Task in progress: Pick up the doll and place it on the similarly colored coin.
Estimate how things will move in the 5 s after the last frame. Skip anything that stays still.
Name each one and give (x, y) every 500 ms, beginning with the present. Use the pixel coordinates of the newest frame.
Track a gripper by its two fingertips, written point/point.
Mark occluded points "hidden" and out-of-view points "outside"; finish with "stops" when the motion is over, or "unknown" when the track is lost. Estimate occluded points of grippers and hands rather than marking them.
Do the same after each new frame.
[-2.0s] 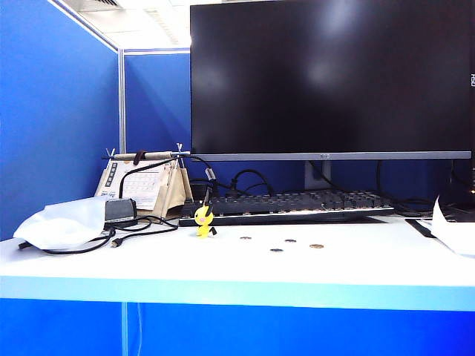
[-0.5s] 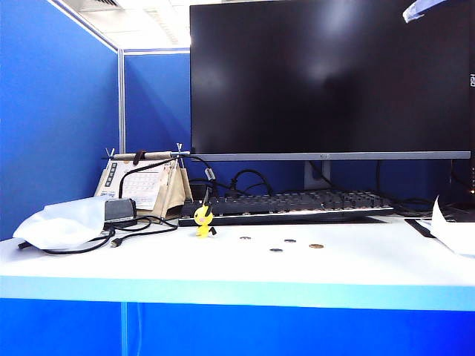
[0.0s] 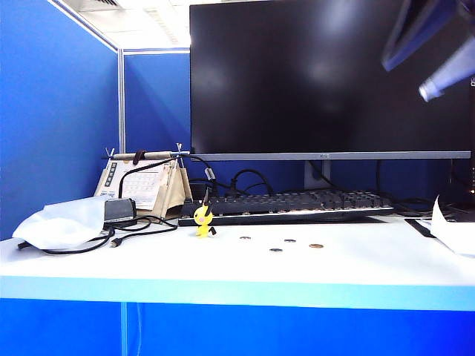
robot's left gripper: outside outside (91, 37)/(95, 35) (199, 98)/(217, 92) (173, 162)/(224, 156) (207, 179)/(253, 169) (188, 191)/(234, 185) (188, 214)/(235, 207) (194, 207)/(239, 202) (193, 210)/(234, 206) (204, 206)/(216, 206)
robot's right gripper: (387, 66)/(423, 94) (391, 57)/(427, 85) (397, 63)/(433, 91) (406, 69)/(444, 97) (404, 69)/(442, 97) (407, 86)/(446, 114) (408, 93)/(447, 121) (405, 89)/(443, 116) stops

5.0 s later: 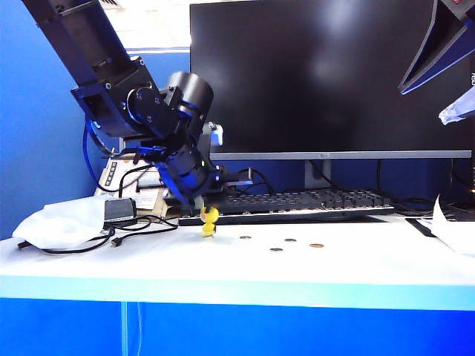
small yellow doll with black ears: (209, 219) (210, 218) (245, 200) (295, 191) (303, 203) (311, 217) (317, 223) (320, 219) (322, 223) (320, 227) (315, 233)
robot's left gripper: (204, 206)/(216, 206) (209, 201)/(211, 201) (230, 182)/(233, 182) (293, 172)/(295, 171) (322, 188)/(325, 188) (310, 195)/(313, 195) (314, 205)/(317, 205) (321, 198)/(324, 198) (320, 205)/(323, 205) (311, 209)/(333, 209) (304, 203)/(346, 202)
robot's right gripper: (404, 88)/(443, 116) (404, 92)/(443, 119) (402, 88)/(440, 115) (402, 86)/(441, 111) (402, 84)/(440, 110) (414, 84)/(454, 110) stops

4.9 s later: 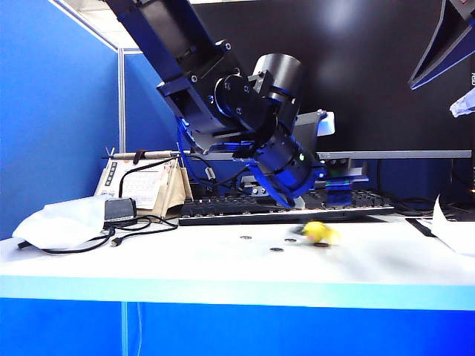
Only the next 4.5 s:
small yellow doll with black ears: (317, 232) (305, 235) stops
robot's left gripper: (306, 204)/(342, 204) (309, 191)/(352, 192) (244, 114)/(282, 111) (200, 82)/(231, 77) (165, 45)/(165, 45) (69, 94)/(69, 94) (17, 162)/(17, 162) outside outside outside
robot's right gripper: (414, 84)/(454, 109) (414, 85)/(454, 110) (413, 85)/(452, 110) (443, 53)/outside outside outside outside outside outside outside

